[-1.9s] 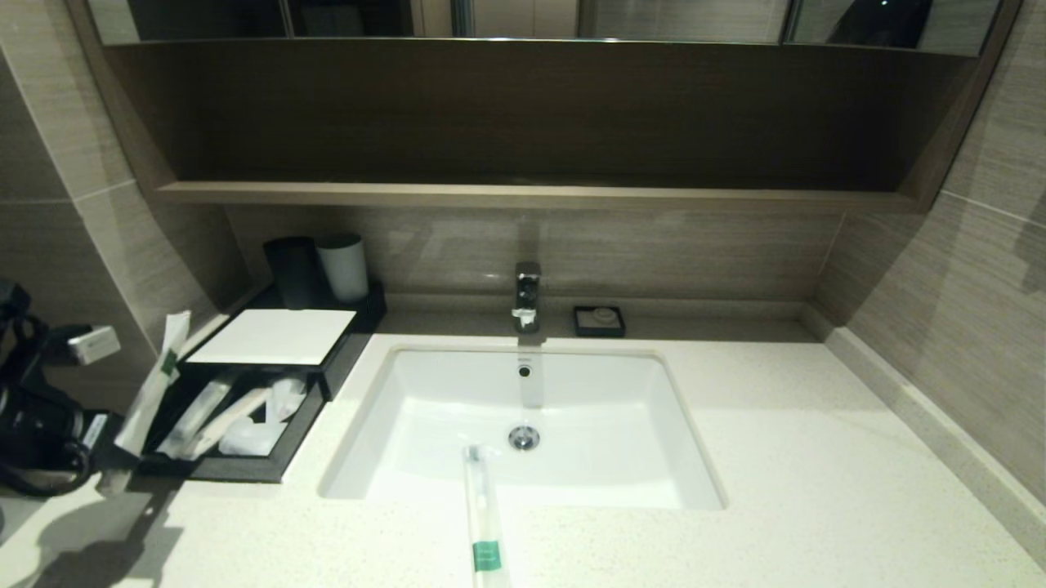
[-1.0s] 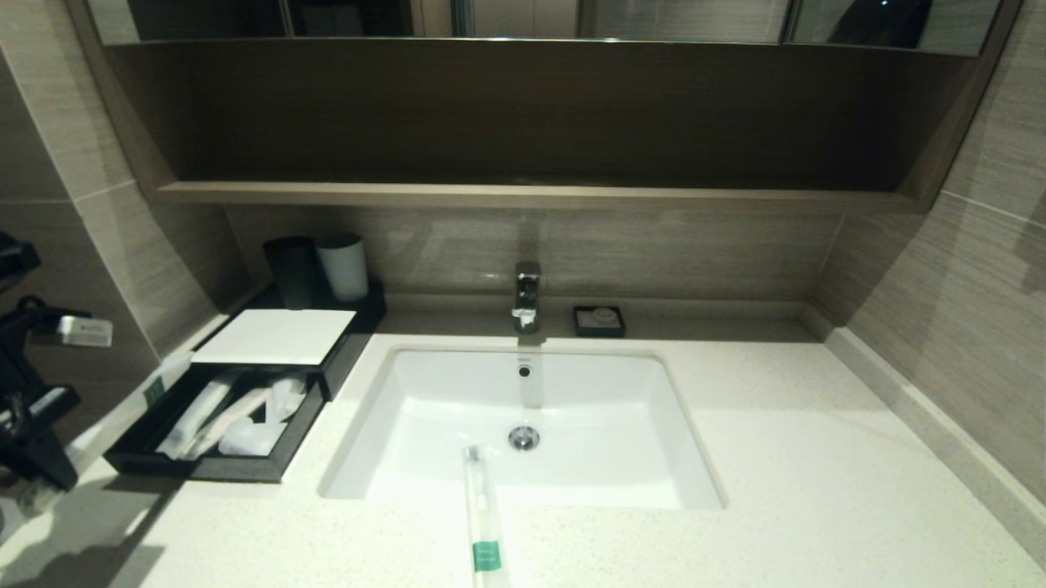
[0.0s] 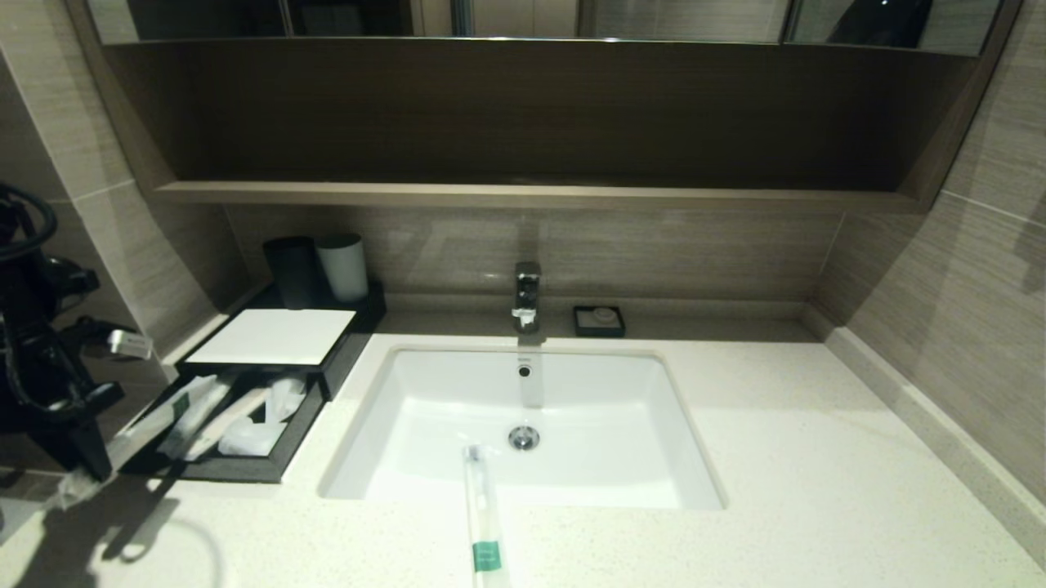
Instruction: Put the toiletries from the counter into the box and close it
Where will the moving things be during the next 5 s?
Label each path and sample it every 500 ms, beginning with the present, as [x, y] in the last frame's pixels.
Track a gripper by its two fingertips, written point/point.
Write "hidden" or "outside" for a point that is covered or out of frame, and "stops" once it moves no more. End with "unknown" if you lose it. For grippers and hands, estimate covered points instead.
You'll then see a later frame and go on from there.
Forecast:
clear toiletry packet with green label: [139, 436] [148, 436] [158, 436] [167, 436] [174, 433] [181, 430] [187, 427] [188, 423] [188, 423] [193, 418] [194, 416]
robot's left gripper: [92, 481]/[101, 480] [100, 485]/[109, 485] [109, 488]/[118, 488] [125, 477]/[134, 477] [137, 473]/[145, 473] [146, 469]/[155, 469] [157, 463]/[166, 463] [161, 455]/[170, 455] [164, 453]/[172, 453] [174, 445]/[182, 445] [175, 442]/[184, 441]

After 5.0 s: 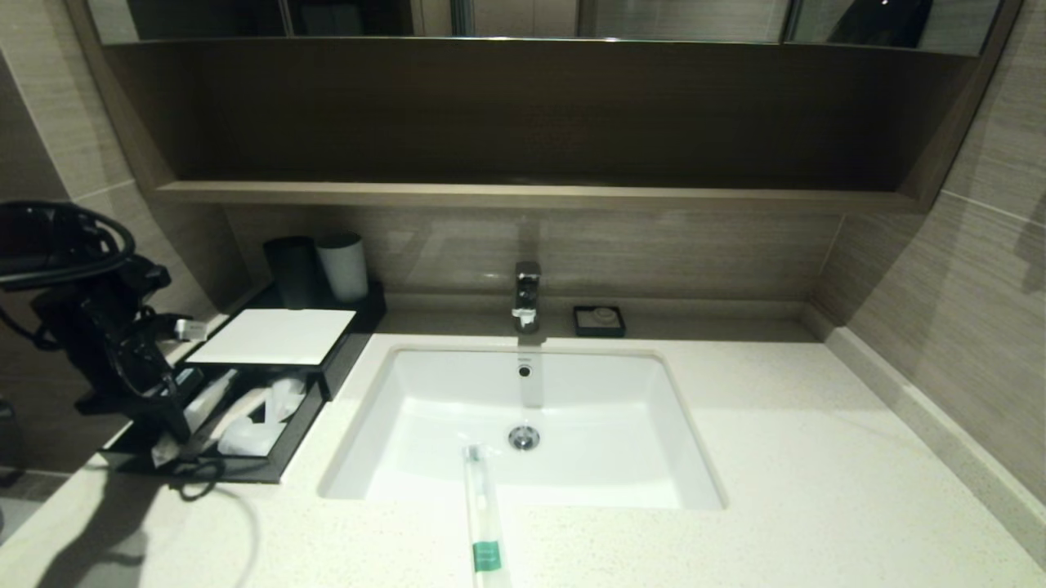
robot's left gripper: [175, 442]/[184, 441] [179, 436]/[187, 435] [181, 434]/[189, 434] [184, 428]/[192, 428] [185, 425]/[193, 425] [179, 421]/[202, 421] [159, 416]/[216, 415] [150, 384]/[223, 384] [157, 362]/[243, 359] [216, 387]/[316, 372] [285, 438]/[396, 408]

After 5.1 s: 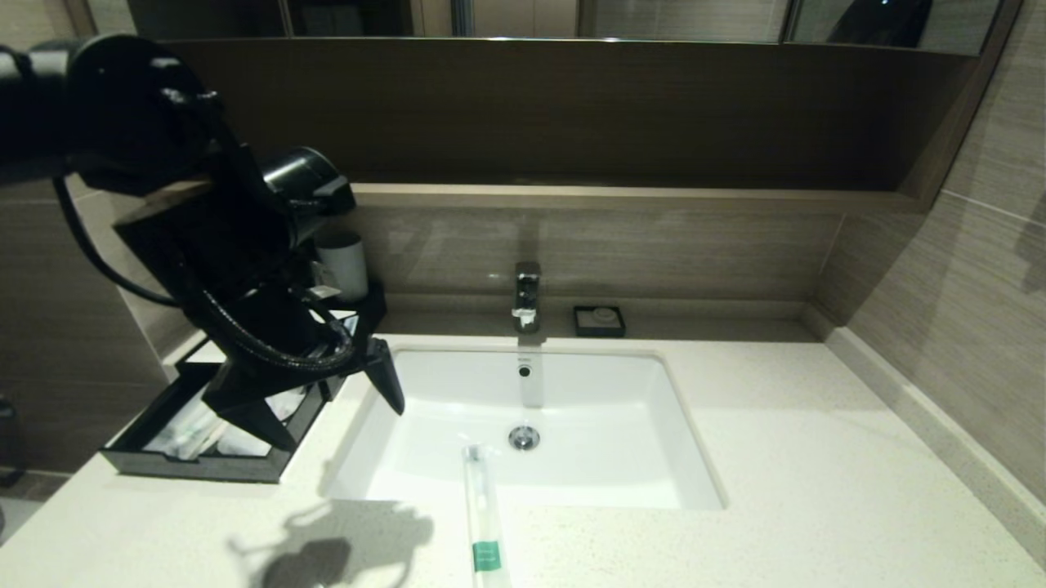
robot's left gripper: [288, 441]/[399, 410] [336, 446]/[397, 426] [399, 451]/[401, 450] [419, 456]/[421, 455] [444, 458]/[447, 457] [459, 463]/[461, 462] [460, 468]/[462, 468] [455, 472]/[482, 463] [444, 478]/[506, 457] [440, 481]/[513, 457] [443, 481]/[518, 456]

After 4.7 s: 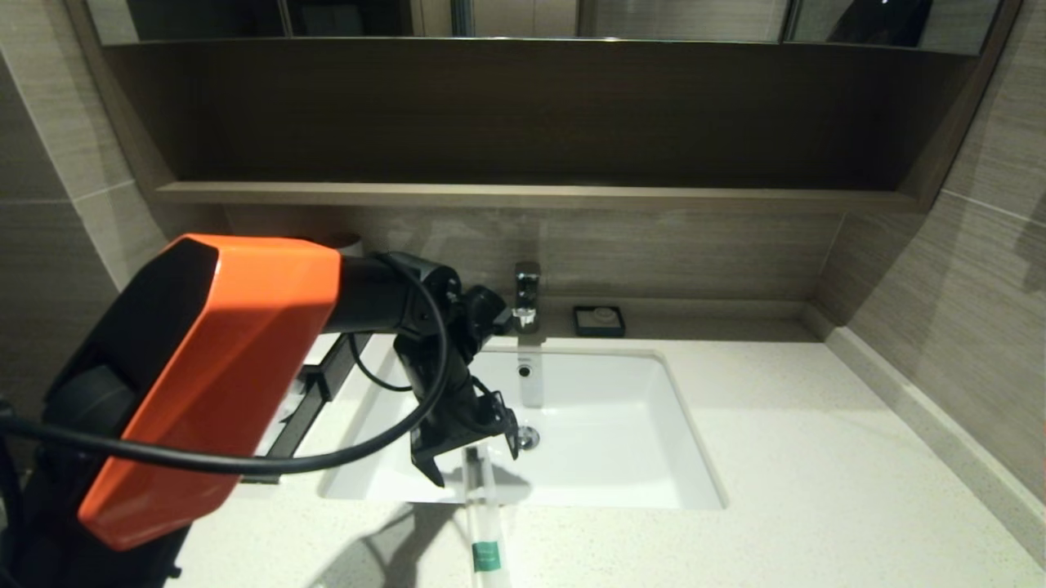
wrapped toothbrush with green label: [484, 532] [484, 532] [484, 532] [484, 532] [493, 531] [495, 525] [489, 514] [456, 465] [355, 436] [259, 437] [174, 441]
robot's left gripper: [440, 481]/[515, 457] [442, 482]/[519, 457] [443, 482]/[520, 457] [445, 486]/[522, 463] [470, 483]/[499, 474] [484, 480]/[486, 479] [473, 464]/[475, 463] [442, 408]/[443, 407] [354, 372]/[356, 371] [290, 362]/[292, 362] [206, 367]/[208, 368]

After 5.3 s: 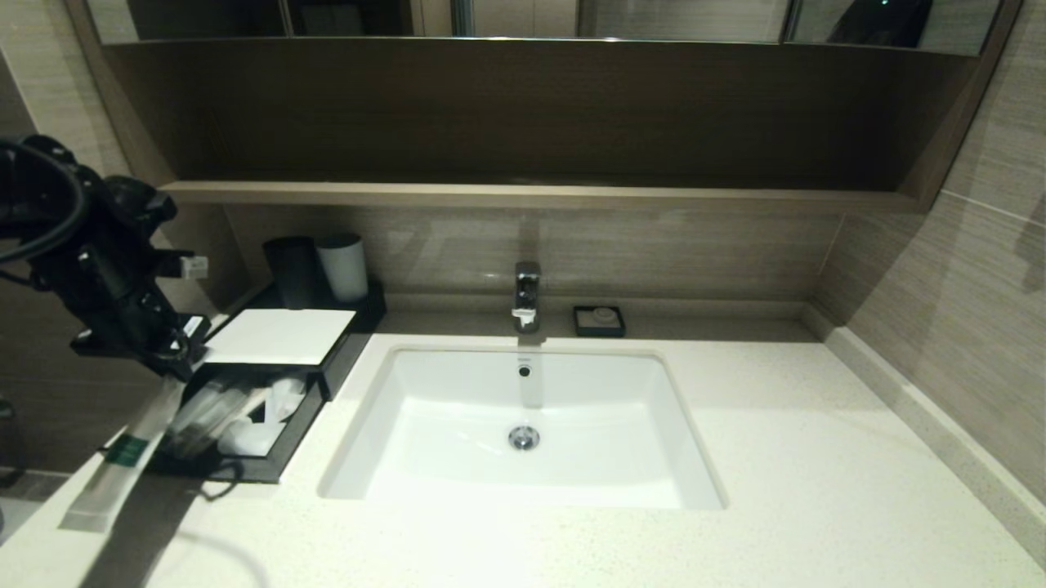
wrapped toothbrush with green label: [129, 448] [118, 460] [124, 466] [134, 466] [133, 473] [133, 480] [145, 481] [156, 475] [168, 469] [178, 460] [181, 457]
robot's left gripper: [181, 379]/[183, 379] [173, 400]/[175, 400] [178, 411]/[180, 411] [189, 410]/[190, 411] [193, 418]/[195, 418] [193, 427]/[195, 427] [201, 428]/[202, 428] [205, 422]/[207, 422] [215, 417]/[217, 417] [221, 409]/[223, 409] [223, 406]/[225, 407]

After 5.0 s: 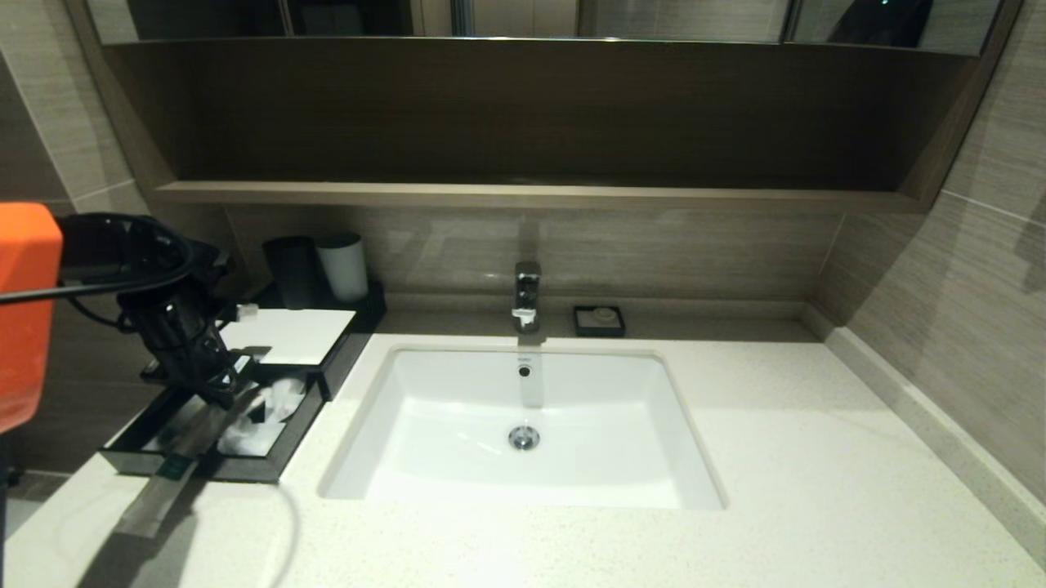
robot's left gripper: [223, 406]/[225, 407] [214, 401]/[238, 405] [193, 387]/[249, 396] [160, 359]/[232, 372] [117, 403]/[123, 403] [88, 461]/[91, 461] [106, 489]/[108, 489] [112, 488]/[118, 488] [107, 486]/[162, 483] [113, 494]/[185, 487] [120, 497]/[197, 489]

